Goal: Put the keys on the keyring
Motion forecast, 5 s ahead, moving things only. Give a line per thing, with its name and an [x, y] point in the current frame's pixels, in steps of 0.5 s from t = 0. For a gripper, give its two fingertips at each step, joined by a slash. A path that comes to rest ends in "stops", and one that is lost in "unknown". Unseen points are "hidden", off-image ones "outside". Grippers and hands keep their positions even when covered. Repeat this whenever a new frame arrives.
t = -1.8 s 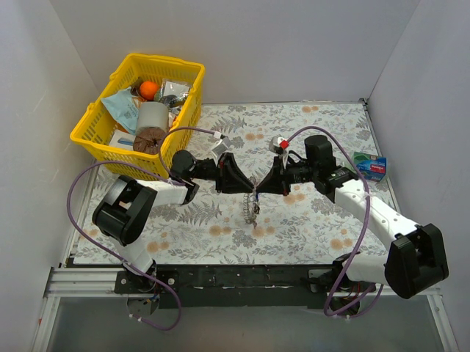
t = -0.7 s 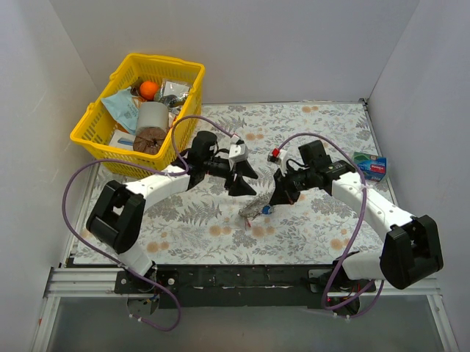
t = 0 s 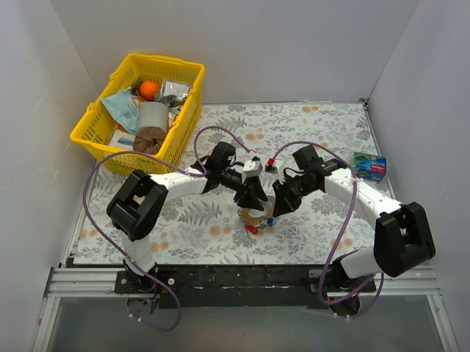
key with blue tag: [271, 221] [271, 221] [271, 221] [271, 221] [271, 221] [271, 221] [270, 218] [269, 212] [263, 198] [260, 198] [259, 203]
key with red tag: [252, 229] [252, 229] [252, 229] [252, 229] [252, 229] [252, 229] [253, 228] [255, 228] [264, 223] [264, 222] [260, 230]
robot's left gripper: [267, 201]/[265, 209] [272, 205]/[270, 213] [270, 207]/[268, 214] [271, 207]/[269, 213] [272, 209]/[271, 214] [273, 211]/[273, 212] [273, 211]/[273, 212] [270, 200]/[270, 201] [259, 184]/[259, 184] [258, 188]/[258, 188] [257, 193]/[257, 193]
robot's right gripper: [273, 215]/[273, 215] [273, 215]/[273, 215] [273, 215]/[273, 215] [273, 215]/[273, 215] [273, 214]/[273, 214] [273, 214]/[273, 214] [272, 212]/[273, 211] [265, 194]/[274, 182] [263, 176]/[277, 162] [262, 175]/[276, 163] [265, 186]/[274, 179]

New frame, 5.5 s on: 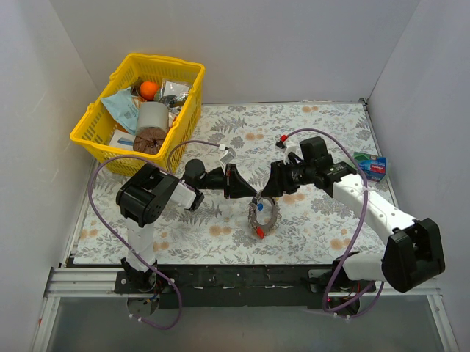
large metal keyring disc: [264, 213] [264, 213] [264, 214] [264, 215] [264, 217] [264, 218] [262, 218] [261, 215] [259, 212] [257, 210] [255, 209]
key with red tag: [260, 232] [260, 232] [260, 233] [261, 234] [261, 235] [260, 236] [257, 236] [254, 234] [251, 231] [250, 229] [249, 227]
robot's right gripper: [261, 194]/[269, 192] [260, 196]/[266, 195] [260, 196]/[262, 196] [261, 198]/[261, 198] [260, 202]/[260, 202] [259, 203]/[259, 203] [257, 204]/[258, 204] [257, 206]/[262, 204] [259, 198]/[269, 190] [257, 193]/[263, 189] [257, 195]/[261, 193]

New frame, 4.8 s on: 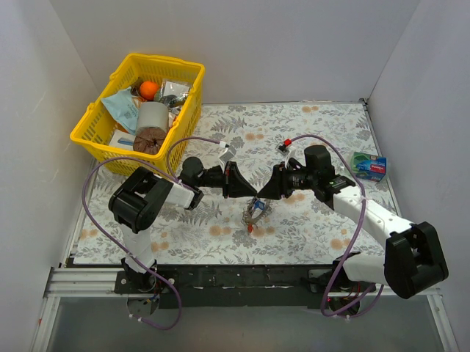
large metal keyring disc: [256, 209] [254, 208] [254, 206] [254, 205] [253, 207] [254, 210] [254, 212] [254, 212] [255, 212] [246, 207] [245, 208]
robot's right gripper: [257, 194]/[261, 192] [258, 196]/[260, 194] [259, 196]/[259, 196] [259, 196]/[259, 196] [261, 195]/[261, 195] [263, 197]/[263, 197] [263, 197]/[263, 197] [262, 195]/[263, 194] [258, 192]/[266, 179] stops

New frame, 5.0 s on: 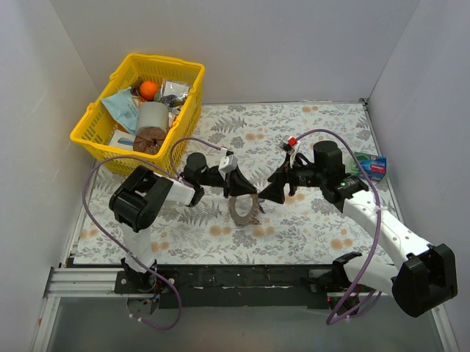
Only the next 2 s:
key with red tag: [256, 221] [257, 232] stops
robot's left gripper: [257, 190]/[257, 192] [259, 197]/[258, 207] [259, 175]/[261, 194] [244, 157]/[258, 174] [217, 162]/[239, 171]

